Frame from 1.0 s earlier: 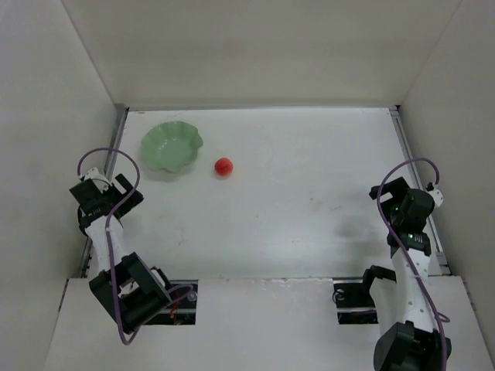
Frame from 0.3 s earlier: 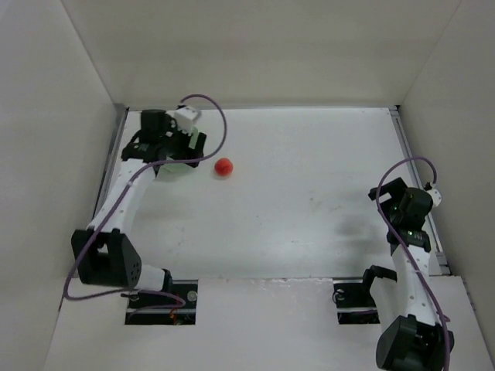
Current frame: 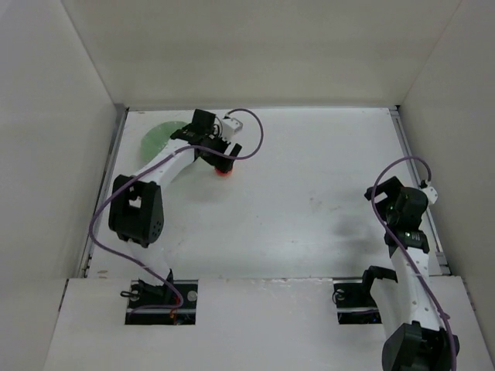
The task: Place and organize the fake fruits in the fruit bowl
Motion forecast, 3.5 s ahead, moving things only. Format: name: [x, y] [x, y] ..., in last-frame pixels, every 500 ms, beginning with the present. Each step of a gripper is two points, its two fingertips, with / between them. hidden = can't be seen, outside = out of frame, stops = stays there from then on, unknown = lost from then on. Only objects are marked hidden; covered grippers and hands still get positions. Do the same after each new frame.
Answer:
red round fake fruit: [224, 167] [224, 169] hidden hidden [169, 146] stops
robot's left gripper: [214, 155]/[231, 168] [220, 166]/[232, 175] [212, 142]/[224, 150] [169, 145]/[183, 147] [155, 138]/[181, 142] [187, 172]/[208, 190] [199, 212]/[216, 232] [195, 211]/[215, 228]

